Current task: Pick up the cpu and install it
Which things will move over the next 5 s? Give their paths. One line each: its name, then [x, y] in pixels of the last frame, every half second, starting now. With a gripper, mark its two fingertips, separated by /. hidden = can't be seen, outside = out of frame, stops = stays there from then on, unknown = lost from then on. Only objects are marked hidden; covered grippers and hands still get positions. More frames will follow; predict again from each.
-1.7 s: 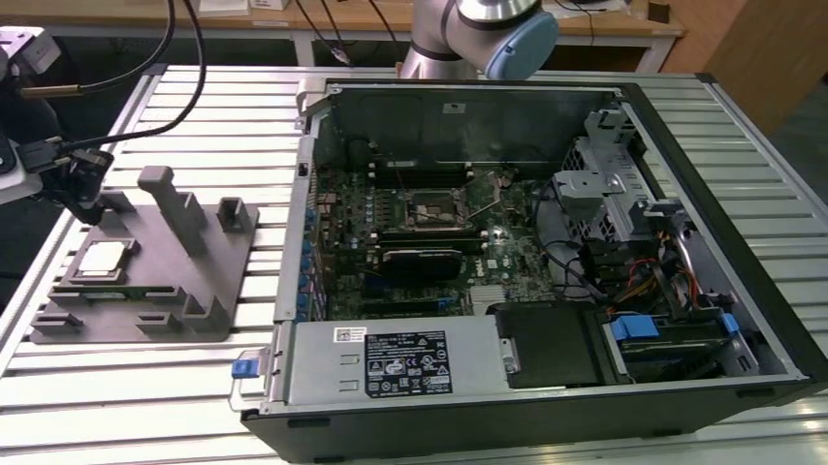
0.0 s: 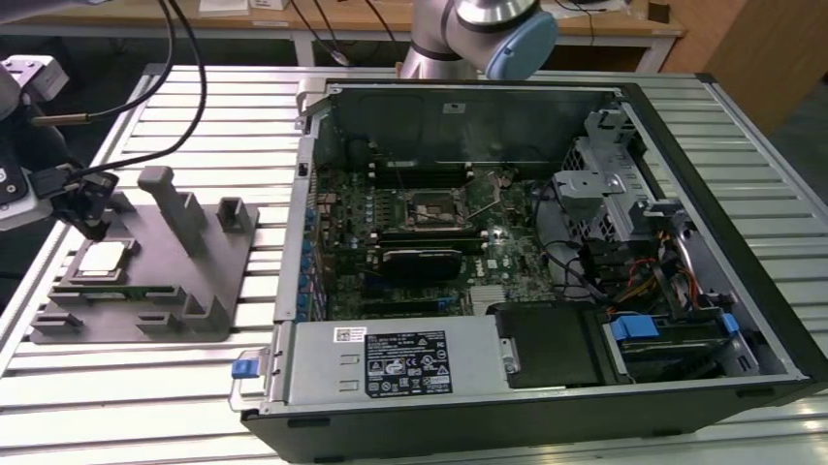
gripper: [100, 233]/[100, 233] [98, 237]/[98, 237] [97, 240]/[96, 240] [98, 244]/[98, 244] [99, 247]/[99, 247] [98, 249]/[98, 249] [99, 251]/[99, 251] stops

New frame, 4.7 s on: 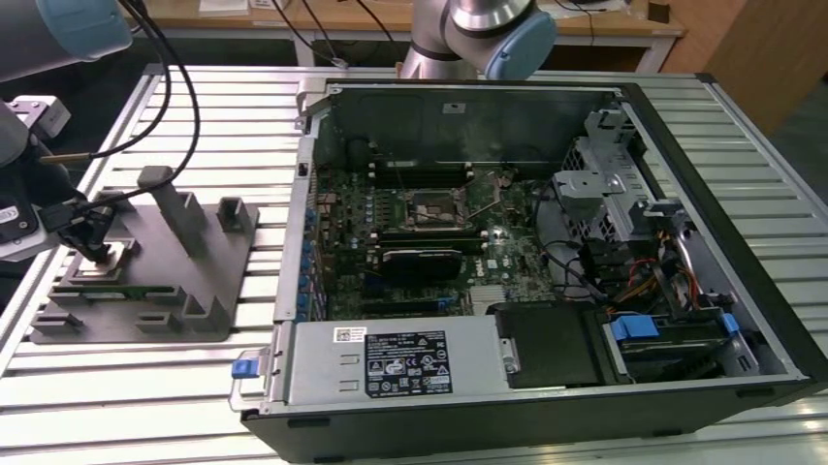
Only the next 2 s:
gripper: [102, 254]/[101, 254] [102, 254]/[101, 254] [112, 254]/[91, 254] [118, 254]/[83, 253] [121, 254]/[81, 254]

